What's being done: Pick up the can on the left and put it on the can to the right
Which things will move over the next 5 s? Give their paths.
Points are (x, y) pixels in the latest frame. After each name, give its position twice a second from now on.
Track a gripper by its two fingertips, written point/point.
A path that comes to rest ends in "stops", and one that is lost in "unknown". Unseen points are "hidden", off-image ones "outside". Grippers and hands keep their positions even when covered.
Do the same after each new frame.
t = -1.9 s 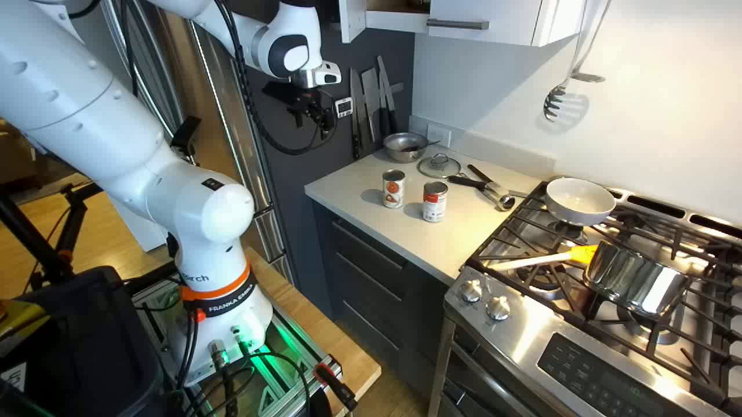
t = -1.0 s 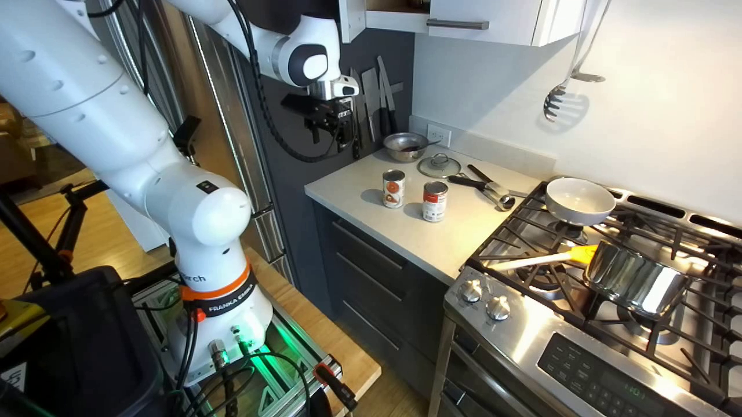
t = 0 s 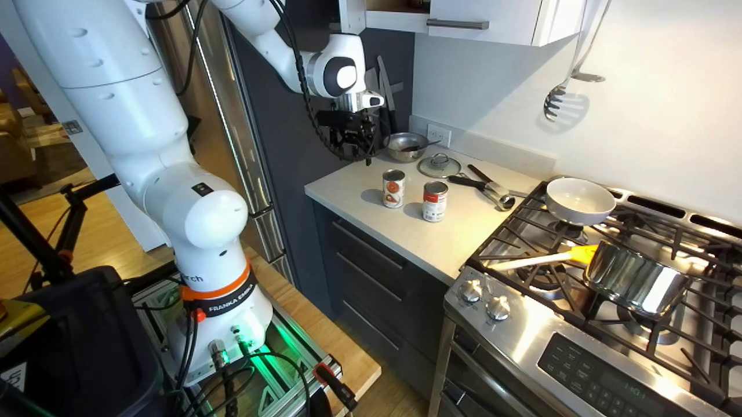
white can with tomato picture: (393, 189) (393, 189) (393, 189) (393, 189) (393, 189) (393, 189) (393, 189) (393, 189) (395, 189) (399, 181) (403, 171)
gripper: (369, 165)/(344, 160) (386, 170)/(360, 165) (395, 176)/(369, 172) (402, 181)/(376, 177) (404, 179)/(379, 175) (406, 180)/(381, 176) (405, 181)/(384, 178) (406, 181)/(385, 178) (408, 180)/(386, 178) (414, 173)/(392, 171) (416, 164)/(393, 161)

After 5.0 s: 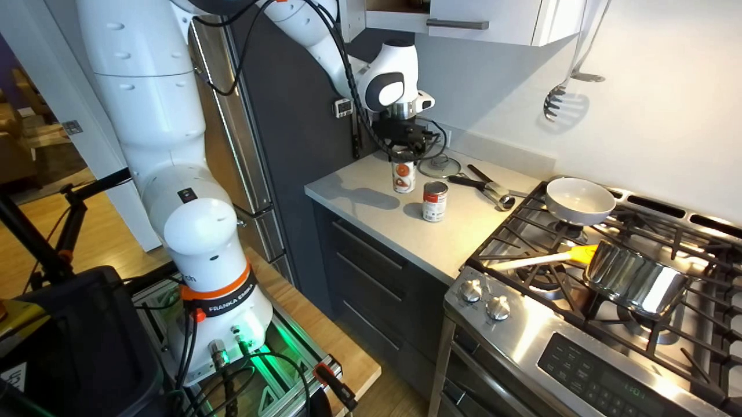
white can with tomato picture: (403, 171) (414, 160) (414, 162) (422, 164) (430, 166) (436, 168) stops
gripper: (416, 164)/(393, 161) (427, 151)/(403, 149) (427, 153)/(403, 150) (439, 156)/(414, 152) (446, 160)/(422, 155) (450, 161)/(426, 156) stops

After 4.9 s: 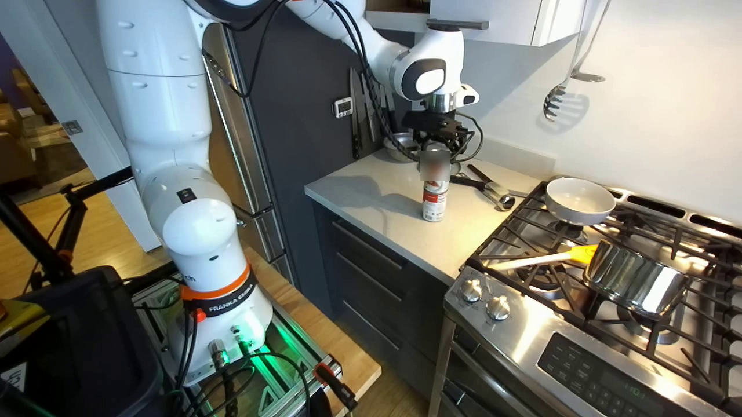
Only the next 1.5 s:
gripper: (453, 163)/(426, 156) (456, 159)/(428, 152) (464, 136)/(435, 132) (468, 114)/(437, 110)

